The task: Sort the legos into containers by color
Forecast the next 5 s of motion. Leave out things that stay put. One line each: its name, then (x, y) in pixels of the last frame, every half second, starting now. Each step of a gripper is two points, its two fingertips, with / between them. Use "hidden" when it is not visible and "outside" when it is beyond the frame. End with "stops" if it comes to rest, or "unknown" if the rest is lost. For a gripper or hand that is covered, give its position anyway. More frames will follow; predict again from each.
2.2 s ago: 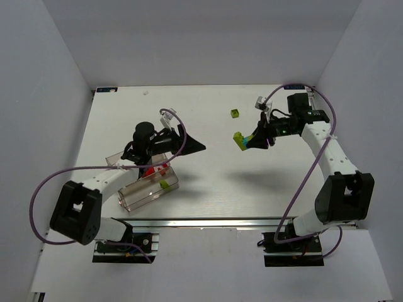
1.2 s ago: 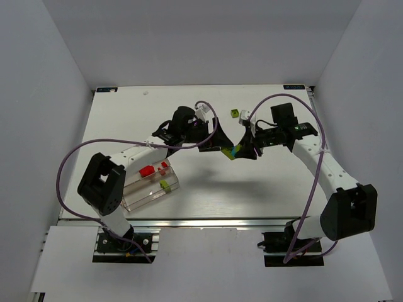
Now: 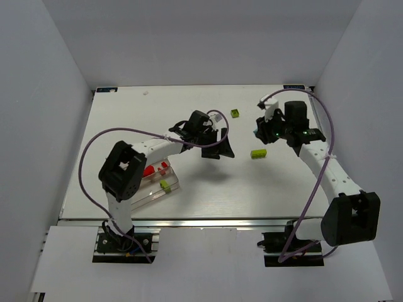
long lime green brick: (259, 154) (259, 154) (259, 153) (256, 152) (241, 146) hidden hidden (163, 180) stops
small turquoise brick: (256, 131) (277, 130) (289, 129) (290, 128) (288, 129) (281, 130) (275, 131) (267, 136) (247, 154) (237, 164) (235, 160)
square lime green brick: hidden hidden hidden hidden hidden hidden hidden hidden (253, 152) (242, 164) (241, 159)
sloped lime green brick: (164, 185) hidden hidden hidden (164, 185) (164, 185) (163, 186) (157, 190) stops
robot's left gripper: (221, 158)/(234, 156) (241, 151)/(250, 164) (259, 146)/(265, 161) (258, 151)/(259, 155) (229, 139)/(232, 143) (172, 169)/(176, 173) (163, 170)/(167, 174) (157, 167)/(170, 177) (189, 148)/(202, 153) (224, 160)/(232, 159) (234, 158)/(234, 156)
robot's right gripper: (256, 134)/(262, 130) (280, 131)/(287, 129) (288, 129)/(295, 128) (289, 128)/(296, 127) (287, 129)/(294, 128) (281, 131)/(287, 129) (275, 132)/(281, 129) (269, 133)/(275, 130) (246, 159)/(247, 152) (237, 168)/(236, 159) (236, 164)/(235, 155)

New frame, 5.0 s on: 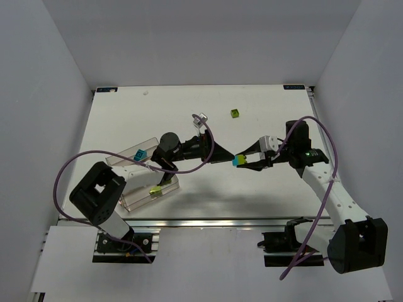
small turquoise brick: (236, 160) (235, 156) (234, 155) (234, 154) (234, 154) (234, 154) (234, 154) (232, 153) stops
square lime green brick: (241, 160) (241, 155) (241, 155) (241, 153) (241, 153) (241, 153) (241, 153) (239, 152) stops
robot's right gripper: (236, 165)/(235, 155) (235, 160)/(234, 151) (234, 160)/(233, 150) stops

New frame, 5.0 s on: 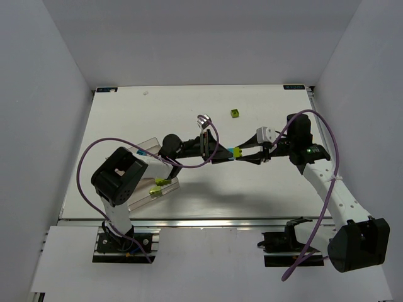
small turquoise brick: (230, 153) (220, 149) (198, 128) hidden (140, 155) (139, 154) stops
square lime green brick: (237, 152) (240, 148) (242, 143) (243, 141) (243, 143) (234, 153) (185, 170) (162, 175) (165, 184) stops
robot's left gripper: (234, 157)/(233, 155) (222, 153)/(221, 151) (202, 129)/(206, 128) (150, 153)/(158, 151) (135, 155)/(142, 152) (129, 154)/(146, 147) (127, 139)/(141, 136) (109, 146)/(127, 140) (104, 147)/(122, 140) (116, 142)/(116, 142) (115, 143)/(123, 141)
robot's right gripper: (235, 157)/(235, 148) (238, 153)/(238, 143) (240, 148)/(241, 140) (241, 146)/(243, 138) (241, 147)/(243, 139) (232, 157)/(233, 149) (185, 176)/(182, 168) (162, 178)/(159, 171) (164, 185)/(160, 171) (201, 113)/(205, 111) (226, 108)/(243, 105)

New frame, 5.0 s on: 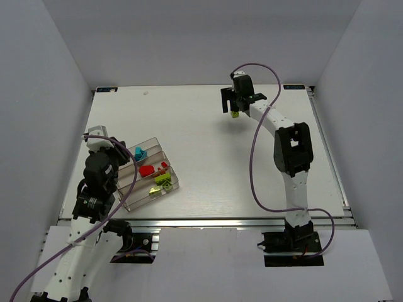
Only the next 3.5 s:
square lime green brick: (235, 113) (235, 113) hidden (217, 131) (177, 163) (166, 177) (166, 182) (166, 182)
robot's left gripper: (115, 143)/(123, 141) (116, 143)/(124, 141) (116, 143)/(124, 141) (117, 143)/(124, 141) (115, 143)/(123, 141) (115, 143)/(123, 141) (115, 143)/(122, 141) (123, 142)/(139, 141)
robot's right gripper: (226, 108)/(243, 105) (229, 112)/(244, 110) (233, 114)/(239, 113) (214, 134)/(215, 129) (177, 167)/(175, 161) (165, 179)/(163, 173) (164, 179)/(161, 165) (203, 134)/(203, 134)

